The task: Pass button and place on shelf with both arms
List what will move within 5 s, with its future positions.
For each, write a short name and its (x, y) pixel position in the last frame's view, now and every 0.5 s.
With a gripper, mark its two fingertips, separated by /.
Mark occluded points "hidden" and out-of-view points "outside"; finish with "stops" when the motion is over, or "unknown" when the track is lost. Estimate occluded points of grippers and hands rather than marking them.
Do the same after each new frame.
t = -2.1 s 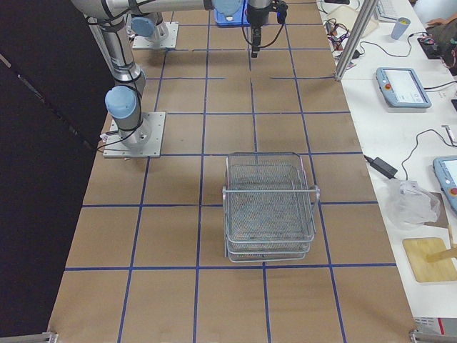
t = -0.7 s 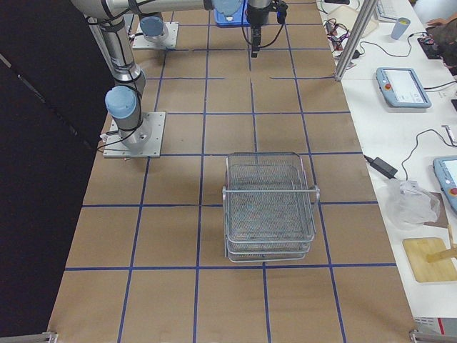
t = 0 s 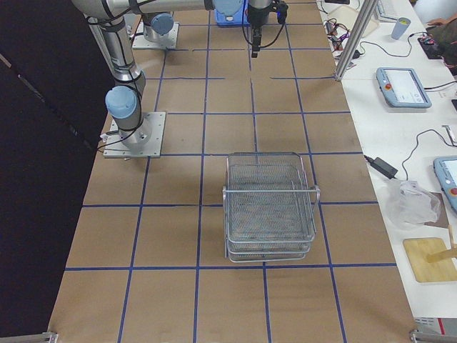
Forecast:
black two-finger gripper: (254, 57)/(254, 54) (254, 57)/(254, 54) (254, 57)/(254, 54) (254, 57)/(254, 54) (255, 57)/(255, 53) (255, 57)/(255, 53) (259, 56)/(260, 51) (264, 56)/(266, 49) (268, 48)/(272, 43) (272, 40)/(279, 35) (264, 34)/(273, 30)

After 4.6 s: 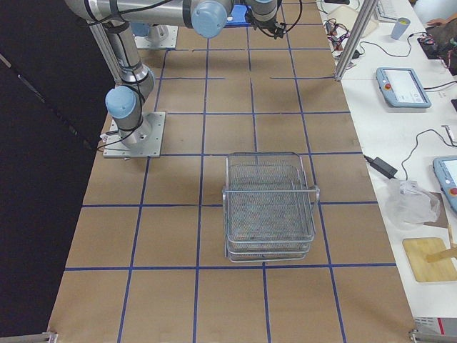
red-capped push button with blue base: hidden hidden hidden hidden hidden hidden hidden hidden (256, 16) (259, 25) (266, 42)
black two-finger gripper: (273, 37)/(281, 33) (260, 32)/(270, 29) (248, 27)/(260, 25) (249, 22)/(260, 20) (249, 17)/(261, 16) (250, 17)/(260, 16) (251, 17)/(260, 16) (252, 16)/(260, 16) (252, 16)/(259, 16) (256, 25)/(263, 24) (263, 42)/(270, 41)

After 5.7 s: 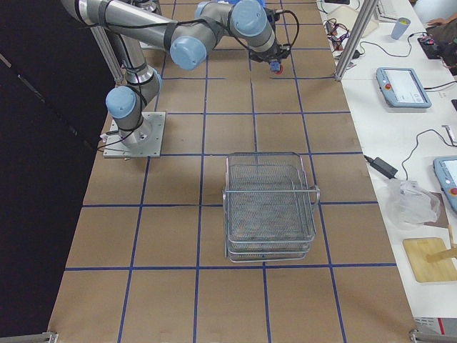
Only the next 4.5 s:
red-capped push button with blue base: (276, 67) (279, 120) (280, 158) (277, 167) (271, 175) (262, 182) (255, 187) stops
black two-finger gripper: (272, 66)/(280, 65) (276, 120)/(284, 118) (277, 157)/(285, 155) (274, 166)/(282, 164) (274, 167)/(282, 164) (277, 159)/(284, 154) (280, 139)/(285, 133) (276, 94)/(282, 87) (261, 74)/(265, 68) (250, 59)/(251, 53)

